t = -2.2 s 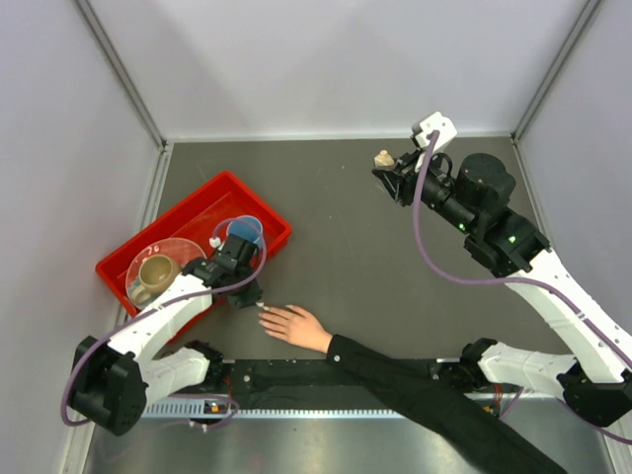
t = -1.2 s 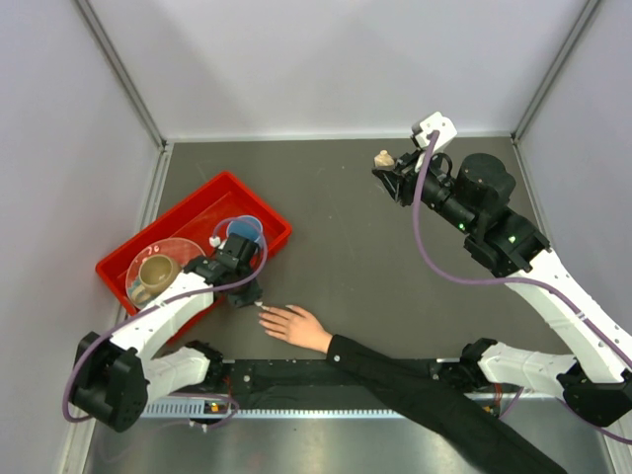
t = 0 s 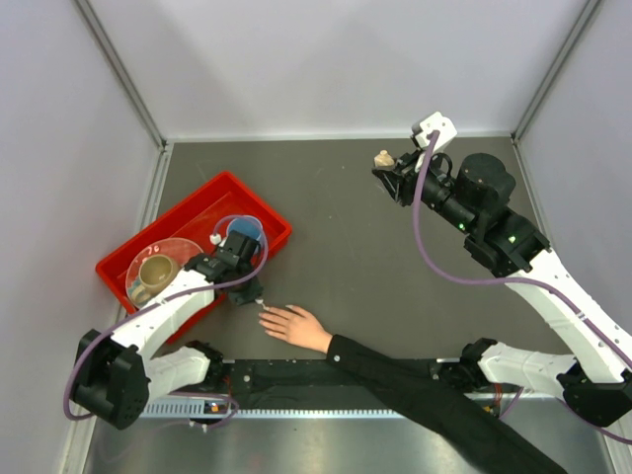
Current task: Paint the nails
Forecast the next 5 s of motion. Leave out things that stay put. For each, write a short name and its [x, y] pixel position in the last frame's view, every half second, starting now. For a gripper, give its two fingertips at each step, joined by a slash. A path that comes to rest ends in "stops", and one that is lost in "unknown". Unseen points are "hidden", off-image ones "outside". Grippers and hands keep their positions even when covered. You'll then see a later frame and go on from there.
beige nail polish bottle: [384, 160] [385, 158] [385, 158] [392, 178] [381, 225] [380, 248] [382, 254] stops
white brush cap: [258, 300] [259, 300] [262, 269] [296, 195] [323, 177] [331, 202] [360, 218] [365, 228] [368, 235] stops
robot's left gripper: [255, 299]/[258, 298] [255, 299]/[258, 298] [257, 268]/[261, 267] [291, 178]/[295, 178] [315, 174]/[318, 174] [334, 207]/[336, 209] [357, 216]/[359, 218] [359, 228]/[361, 230] [365, 232]/[367, 234] stops
robot's right gripper: [376, 166]/[383, 162] [377, 165]/[383, 160] [377, 164]/[384, 160] [389, 179]/[395, 174] [371, 240]/[374, 233] [372, 256]/[373, 249] [375, 262]/[376, 254] stops

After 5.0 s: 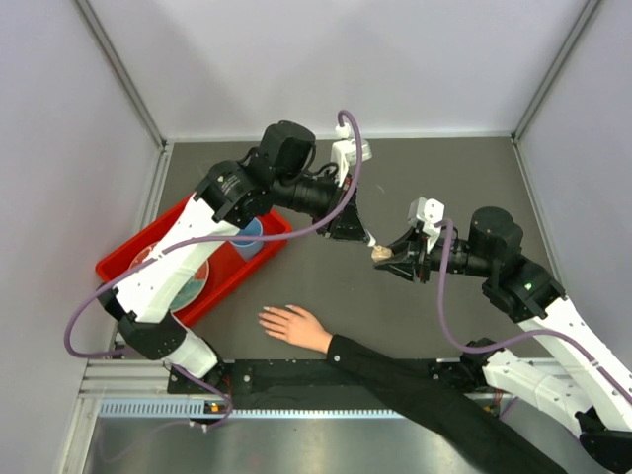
beige nail polish bottle: [381, 254] [381, 254] [382, 255] [382, 255] [380, 257] [379, 261] [378, 277] [386, 246] [384, 221] [386, 213] [385, 218]
white brush cap: [369, 238] [372, 238] [371, 239] [376, 243] [377, 246] [377, 248] [380, 261] [390, 235] [386, 209] [387, 201] [387, 206]
robot's left gripper: [366, 236]/[368, 239] [369, 236]/[371, 239] [368, 237]/[370, 239] [373, 242]/[375, 245] [374, 245]/[377, 248] [377, 249]/[379, 253] [385, 263]/[384, 268] [355, 217]/[370, 253] [363, 207]/[376, 213] [373, 194]/[385, 198] [384, 199]/[393, 203]
robot's right gripper: [375, 261]/[377, 254] [375, 261]/[377, 254] [376, 262]/[377, 254] [375, 262]/[377, 254] [375, 263]/[376, 256] [371, 267]/[372, 260] [370, 284]/[369, 277] [373, 253]/[374, 245] [370, 221]/[375, 216] stops

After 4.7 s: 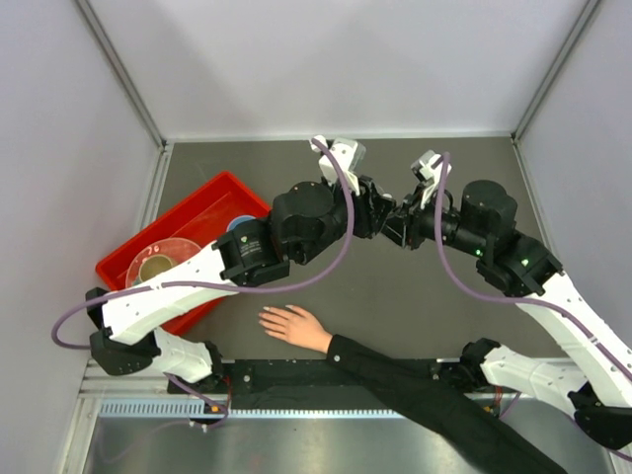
beige nail polish bottle: [386, 213] [384, 223] [383, 233] [381, 241] [378, 245] [373, 246] [370, 247] [370, 249] [375, 276] [375, 263] [376, 237]
white brush cap: [387, 201] [387, 210] [386, 219] [385, 226] [382, 231] [376, 233] [371, 234] [373, 235] [377, 261] [377, 249] [378, 224]
robot's left gripper: [381, 197]/[392, 201] [383, 200]/[392, 203] [384, 200]/[393, 204] [395, 243]/[396, 246] [391, 250]/[390, 278] [339, 203]/[352, 213] [368, 209]/[381, 218] [369, 231]/[376, 237] [375, 261]/[375, 261] [388, 257]/[383, 273] [340, 200]/[354, 232]
robot's right gripper: [373, 222]/[378, 218] [373, 225]/[377, 220] [373, 225]/[378, 220] [370, 264]/[371, 256] [371, 281]/[368, 272] [364, 247]/[365, 240] [362, 258]/[362, 250] [362, 259]/[362, 251] [366, 281]/[364, 274] [370, 285]/[366, 277] [366, 247]/[366, 239]

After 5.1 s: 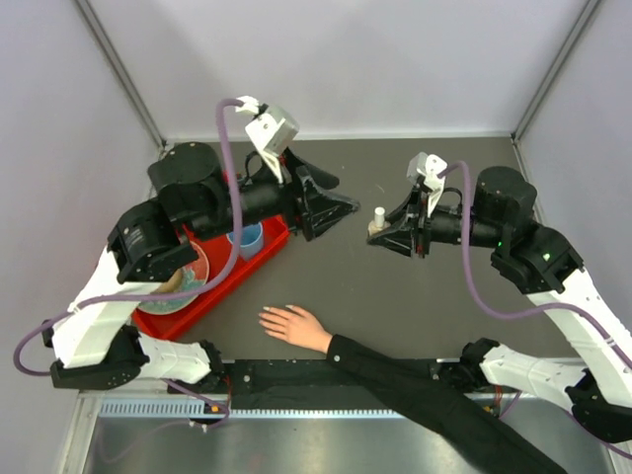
beige nail polish bottle: [378, 228] [381, 219] [382, 215] [387, 258] [380, 259] [377, 232] [379, 218] [376, 215] [388, 269] [379, 257] [376, 246]
white brush cap: [379, 215] [384, 205] [386, 201] [395, 242] [384, 245] [378, 220] [382, 206] [379, 201] [397, 253] [385, 241] [383, 233]
robot's left gripper: [340, 181]/[358, 203] [370, 199]/[382, 208] [387, 199]/[393, 204] [406, 259]/[405, 263] [391, 241]/[388, 270] [330, 186]/[347, 200] [368, 196]/[378, 202] [378, 199]/[383, 202] [405, 258]/[405, 258] [391, 230]/[394, 246] [356, 206]/[368, 217]
robot's right gripper: [368, 237]/[370, 230] [372, 224]/[376, 218] [372, 223]/[376, 217] [377, 276]/[375, 267] [368, 271]/[365, 263] [367, 240]/[369, 233] [369, 226]/[373, 221] [366, 224]/[369, 219] [377, 278]/[374, 269] [367, 266]/[365, 258] [366, 256]/[366, 249]

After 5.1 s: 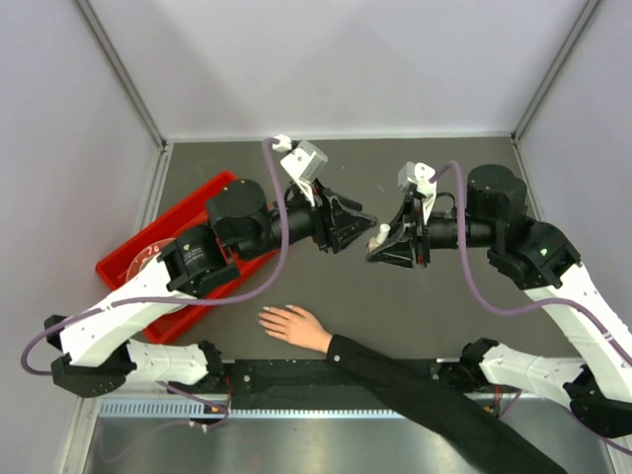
beige nail polish bottle: [376, 245] [378, 246] [375, 249] [376, 279] [378, 276] [377, 222] [382, 210] [382, 208] [386, 210] [387, 256] [374, 256]
white brush cap: [383, 233] [384, 233] [380, 234] [377, 264] [371, 265] [372, 209] [376, 196] [378, 195] [383, 198] [390, 243] [376, 243]
robot's left gripper: [363, 207]/[375, 219] [380, 219]/[391, 230] [381, 227]/[383, 229] [378, 269]/[378, 272] [368, 241]/[375, 271] [322, 186]/[341, 196] [363, 192]/[379, 200] [372, 186]/[385, 191] [381, 189]/[385, 190] [394, 237]/[394, 237] [376, 219]/[376, 241]
robot's right gripper: [366, 255]/[367, 248] [367, 255]/[368, 248] [365, 256]/[366, 248] [372, 293]/[368, 285] [374, 291]/[370, 283] [369, 229]/[372, 222] [373, 217]/[377, 211] [373, 217]/[377, 212] [376, 217]/[380, 211] [374, 260]/[374, 252] [365, 268]/[364, 260]

